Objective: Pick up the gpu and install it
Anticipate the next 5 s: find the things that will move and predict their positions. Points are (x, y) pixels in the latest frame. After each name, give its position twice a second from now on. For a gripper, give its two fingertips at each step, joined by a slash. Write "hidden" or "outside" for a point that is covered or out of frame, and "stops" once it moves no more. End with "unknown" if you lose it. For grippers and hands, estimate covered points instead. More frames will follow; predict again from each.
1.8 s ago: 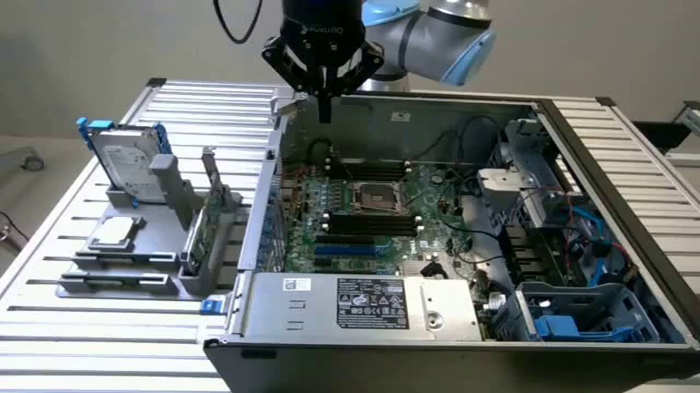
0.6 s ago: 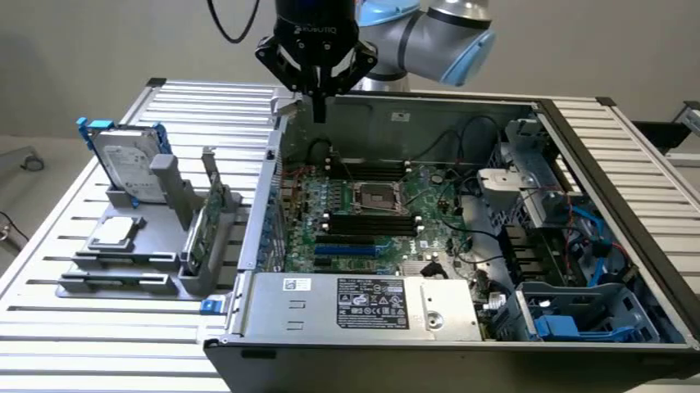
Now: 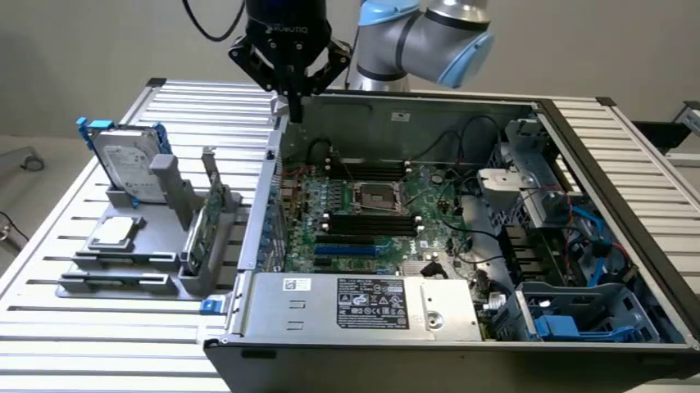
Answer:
gripper: (297, 118)/(297, 118) (280, 119)/(280, 119) (267, 122)/(267, 122) (256, 125)/(255, 125) (246, 128)/(245, 128) (236, 131)/(236, 131) (228, 134)/(227, 134) (221, 137)/(220, 137) (214, 140)/(214, 140) (209, 143)/(208, 143) (203, 147)/(202, 147)

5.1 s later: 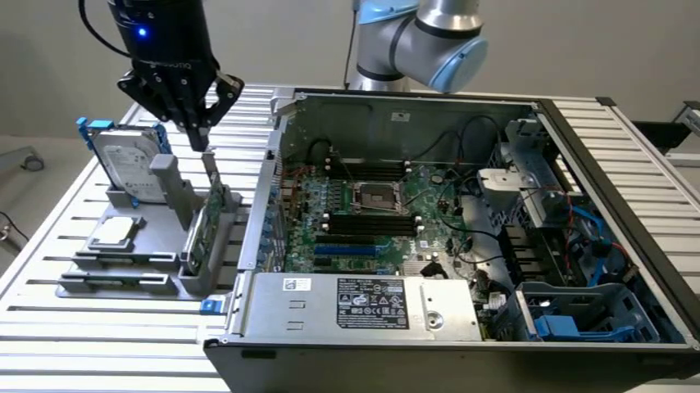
gripper: (202, 147)/(201, 147) (195, 151)/(195, 151) (192, 152)/(191, 152) (192, 152)/(191, 152) (192, 152)/(191, 152) (193, 152)/(190, 151) (201, 152)/(182, 151) (203, 158)/(182, 156) (205, 164)/(183, 162) (206, 170)/(185, 168) (206, 176)/(185, 174)

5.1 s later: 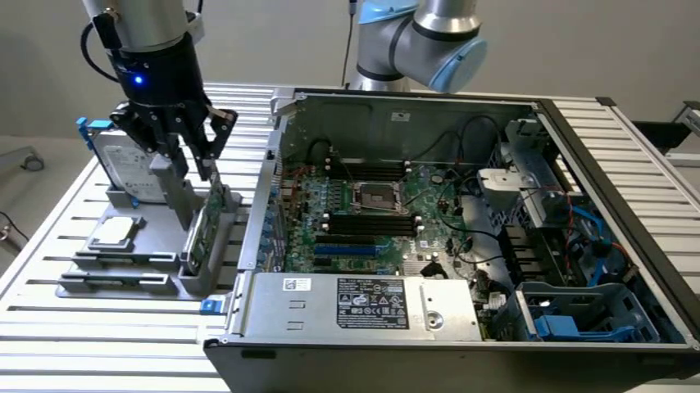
gripper: (206, 177)/(185, 175) (203, 182)/(183, 181) (202, 187)/(181, 186) (202, 192)/(182, 191) (202, 196)/(182, 196) (205, 201)/(185, 200) (207, 204)/(188, 204) (209, 207)/(190, 207) (211, 212)/(192, 212) (212, 216)/(193, 216) (212, 218)/(193, 218)

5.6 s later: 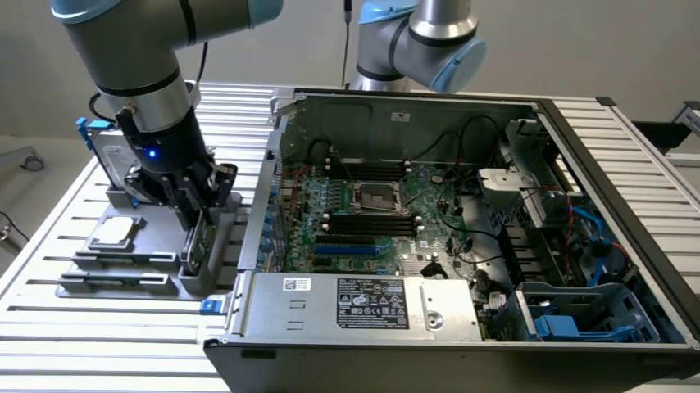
graphics card: (203, 225) (203, 225) (203, 225) (203, 225) (202, 225) (201, 223) (198, 218) (194, 209) (189, 200) (186, 189) (186, 178)
gripper: (212, 220)/(193, 221) (210, 221)/(191, 221) (211, 220)/(192, 220) (211, 219)/(192, 220) (207, 220)/(196, 220) (207, 219)/(195, 219) (203, 210)/(191, 210) (199, 199)/(187, 199) (195, 187)/(182, 187) (190, 174)/(177, 175) (192, 161)/(179, 161)

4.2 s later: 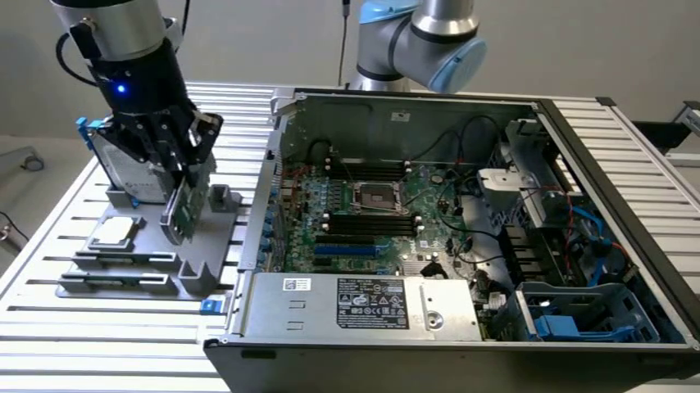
graphics card: (187, 195) (185, 185) (191, 173) (203, 161) (217, 148) (232, 138) (252, 138) (271, 139) (290, 140) (313, 145) (336, 151)
gripper: (193, 182)/(180, 182) (189, 169)/(176, 169) (197, 155)/(183, 155) (210, 141)/(196, 141) (225, 125)/(210, 125) (242, 113)/(226, 113) (262, 111)/(246, 111) (282, 112)/(267, 112) (303, 117)/(288, 116) (324, 122)/(309, 122) (344, 127)/(330, 126)

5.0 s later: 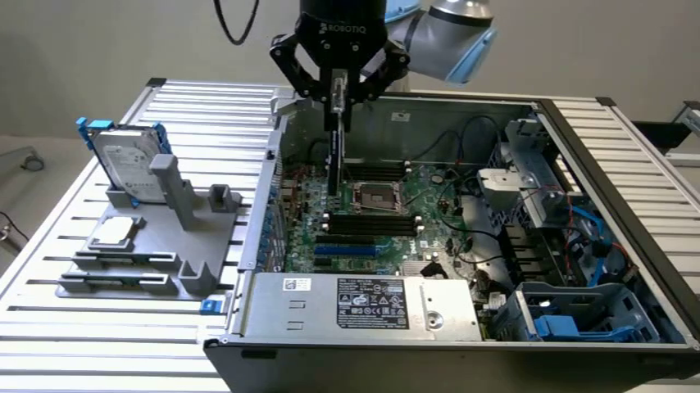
graphics card: (336, 151) (347, 153) (358, 156) (369, 159) (381, 162) (385, 163) stops
gripper: (344, 127)/(330, 126) (363, 131)/(350, 131) (382, 136)/(368, 136) (389, 139)/(376, 139) (389, 139)/(376, 139) (389, 139)/(376, 139) (389, 139)/(376, 139) (389, 139)/(376, 139) (389, 141)/(376, 142) stops

